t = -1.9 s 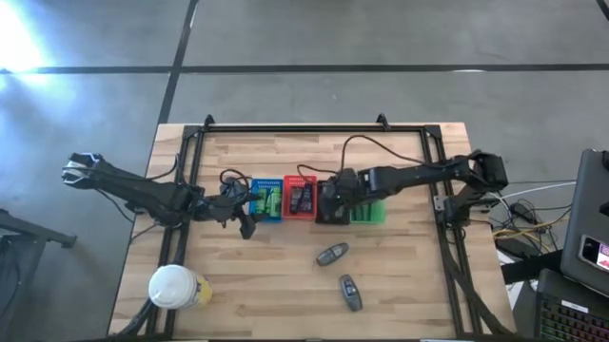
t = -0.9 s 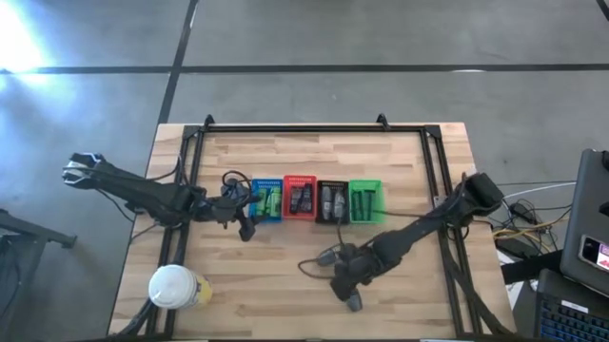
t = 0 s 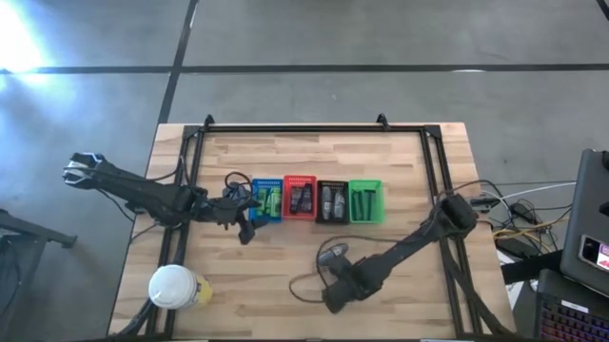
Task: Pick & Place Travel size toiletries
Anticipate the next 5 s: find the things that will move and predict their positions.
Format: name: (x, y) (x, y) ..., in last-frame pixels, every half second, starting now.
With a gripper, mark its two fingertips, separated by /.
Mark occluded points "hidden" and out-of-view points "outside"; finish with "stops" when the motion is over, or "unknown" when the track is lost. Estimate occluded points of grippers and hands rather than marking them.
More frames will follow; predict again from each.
gray travel-size bottle: (332, 254) (332, 254) (332, 254) (332, 254) (332, 254) hidden (342, 240) (341, 213) (341, 203) stops
robot's right gripper: (343, 293)/(353, 285) (328, 223)/(341, 220) (320, 202)/(334, 200) (326, 240)/(341, 228) (337, 262)/(333, 241) (330, 270)/(326, 253) (323, 229)/(329, 219) (325, 188)/(337, 187) (329, 198)/(345, 196) (332, 201)/(350, 197) (319, 189)/(332, 172)

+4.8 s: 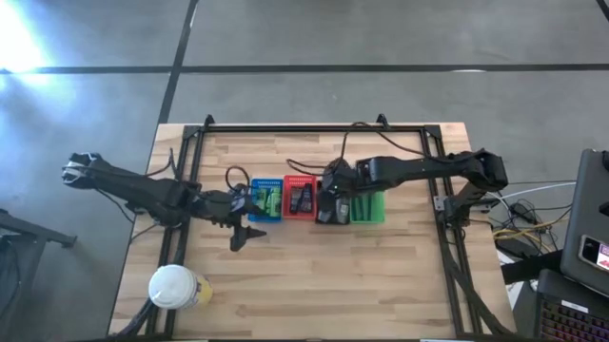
robot's left gripper: (266, 212)/(266, 231) (230, 148)/(236, 168) (216, 168)/(219, 185) (221, 179)/(222, 195) (229, 188)/(232, 201) (232, 193)/(236, 206) stops
robot's right gripper: (324, 196)/(341, 187) (330, 172)/(342, 156) (340, 195)/(341, 182) (363, 202)/(359, 194) (364, 204)/(364, 201) (363, 211)/(359, 200) (379, 245)/(368, 233) (399, 235)/(385, 212) (403, 239)/(390, 217) stops

